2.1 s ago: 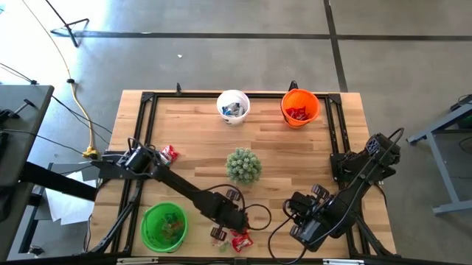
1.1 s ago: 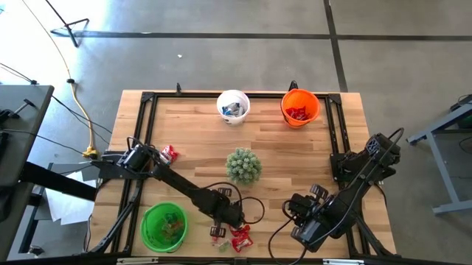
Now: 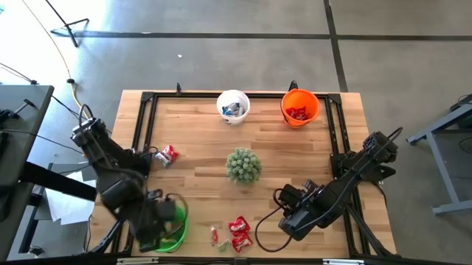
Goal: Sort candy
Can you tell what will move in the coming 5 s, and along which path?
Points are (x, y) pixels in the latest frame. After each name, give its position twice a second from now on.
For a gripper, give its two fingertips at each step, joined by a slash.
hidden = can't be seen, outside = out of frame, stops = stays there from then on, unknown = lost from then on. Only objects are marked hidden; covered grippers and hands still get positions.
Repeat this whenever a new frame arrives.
robot's left gripper: (165, 228)/(165, 228) (163, 220)/(164, 224) (184, 225)/(183, 233) (212, 224)/(214, 230) (214, 223)/(219, 226) (210, 232)/(215, 235) (209, 233)/(214, 236) (212, 235)/(217, 238) (218, 231)/(219, 231) (231, 231)/(231, 231) (207, 230)/(207, 230)

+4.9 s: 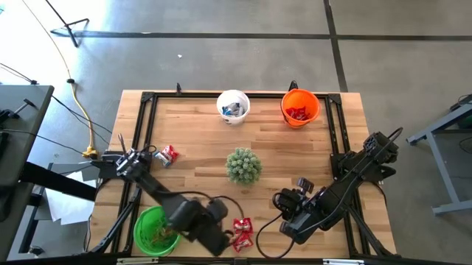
small red candy in clear wrapper: (232, 239) (188, 242) hidden hidden hidden hidden (163, 230) stops
robot's left gripper: (214, 227)/(214, 227) (185, 247)/(185, 247) (167, 246)/(167, 246) (154, 230)/(154, 230) (155, 225)/(156, 229) (180, 224)/(181, 229) (211, 229)/(213, 234) (220, 240)/(222, 244) (221, 244)/(224, 248) stops
robot's right gripper: (282, 210)/(285, 202) (277, 208)/(281, 200) (271, 204)/(275, 196) (266, 207)/(270, 200) (264, 203)/(269, 197) (264, 203)/(268, 196) (274, 214)/(277, 205) (282, 221)/(284, 212) stops

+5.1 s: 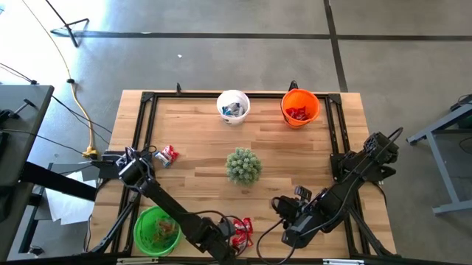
robot's left gripper: (222, 244)/(224, 248) (222, 243)/(224, 248) (222, 243)/(224, 248) (223, 243)/(225, 248) (223, 247)/(223, 247) (225, 247)/(225, 247) (219, 240)/(219, 240) (205, 233)/(205, 233) (191, 239)/(191, 239) (172, 239)/(172, 239) (158, 225)/(158, 225)
robot's right gripper: (283, 222)/(285, 214) (283, 222)/(285, 214) (283, 222)/(286, 213) (283, 221)/(285, 212) (283, 221)/(285, 212) (283, 221)/(285, 212) (283, 220)/(284, 212) (280, 217)/(282, 209) (276, 212)/(279, 204) (272, 205)/(276, 198) (271, 204)/(275, 196)

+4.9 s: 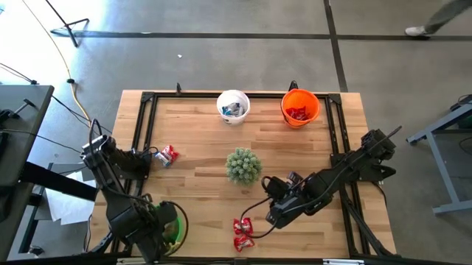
robot's left gripper: (159, 226)/(159, 226) (159, 221)/(160, 224) (171, 212)/(171, 215) (177, 206)/(178, 210) (180, 203)/(181, 206) (179, 205)/(180, 208) (177, 206)/(178, 210) (176, 209)/(177, 213) (176, 210)/(177, 213) (173, 212)/(175, 215) (180, 202)/(181, 206)
robot's right gripper: (271, 204)/(275, 196) (270, 204)/(274, 197) (264, 204)/(269, 198) (252, 225)/(256, 218) (249, 227)/(252, 220) (241, 233)/(245, 226) (242, 240)/(241, 232) (239, 234)/(237, 227) (237, 230)/(237, 223) (240, 228)/(240, 228) (246, 212)/(246, 211)

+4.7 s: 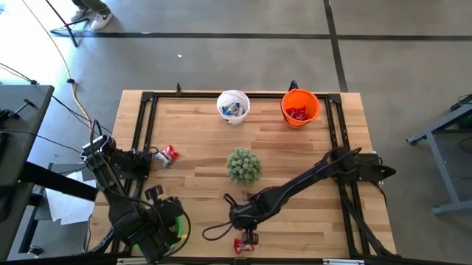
red candy packet: hidden hidden (255, 143) (269, 105) (277, 82) hidden hidden hidden (296, 113) stops
robot's left gripper: (174, 209)/(176, 213) (184, 193)/(185, 197) (186, 137)/(189, 140) (174, 91)/(178, 94) (139, 58)/(143, 60) (155, 51)/(159, 54) (166, 57)/(169, 60) (185, 71)/(187, 74) (190, 88)/(192, 90) (193, 103)/(195, 106) (196, 116)/(197, 119)
robot's right gripper: (243, 225)/(243, 225) (248, 194)/(248, 194) (255, 140)/(255, 140) (268, 101)/(268, 101) (287, 83)/(288, 83) (297, 89)/(297, 89) (295, 111)/(301, 108) (287, 145)/(288, 139) (289, 188)/(291, 182) (265, 234)/(267, 228) (256, 245)/(254, 238)

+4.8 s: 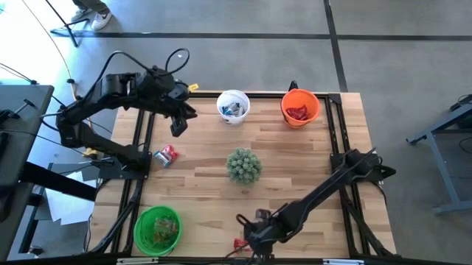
red candy packet: (243, 244) (242, 244) (242, 244) (237, 242) (232, 236) hidden hidden hidden (287, 101) (293, 101) (296, 106)
robot's left gripper: (195, 111)/(196, 115) (196, 121)/(197, 124) (196, 123)/(197, 126) (196, 123)/(197, 126) (196, 123)/(197, 126) (196, 123)/(197, 126) (196, 123)/(197, 126) (196, 120)/(197, 124) (196, 116)/(197, 120) stops
robot's right gripper: (255, 248)/(255, 240) (249, 246)/(248, 239) (249, 250)/(246, 243) (243, 247)/(241, 240) (237, 234)/(237, 233) (237, 222)/(237, 222) (234, 191)/(234, 191) (250, 135)/(250, 135) (287, 109)/(287, 109) (302, 96)/(303, 96) (306, 97)/(306, 97)

